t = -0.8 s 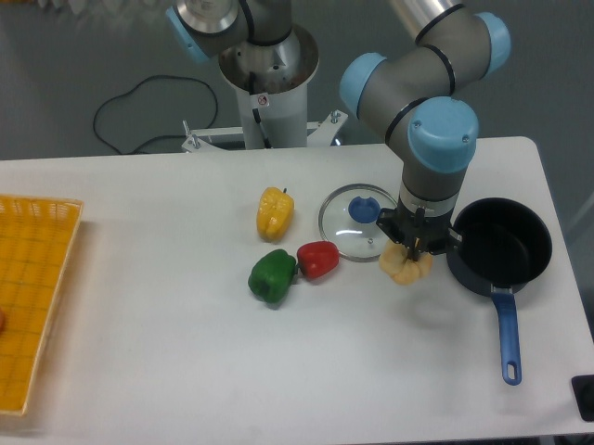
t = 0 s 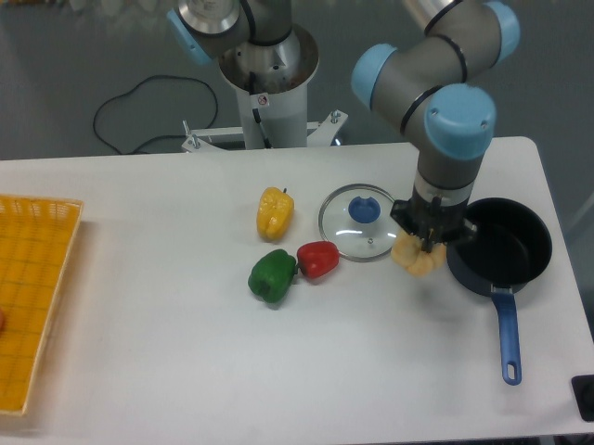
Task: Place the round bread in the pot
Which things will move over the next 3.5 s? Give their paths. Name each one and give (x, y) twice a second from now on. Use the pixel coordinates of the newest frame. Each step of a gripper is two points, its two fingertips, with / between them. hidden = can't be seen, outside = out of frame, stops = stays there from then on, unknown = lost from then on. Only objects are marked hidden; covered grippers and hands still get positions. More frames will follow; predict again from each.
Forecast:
round bread: (419, 254) (454, 229) (489, 203) (514, 211) (522, 226) (504, 242) (492, 244) (492, 244)
gripper: (425, 248)/(425, 248) (461, 213)/(461, 213) (504, 196)/(504, 196) (532, 205)/(532, 205) (545, 218)/(545, 218) (554, 234)/(516, 225) (553, 222)/(497, 209) (522, 214)/(471, 192)

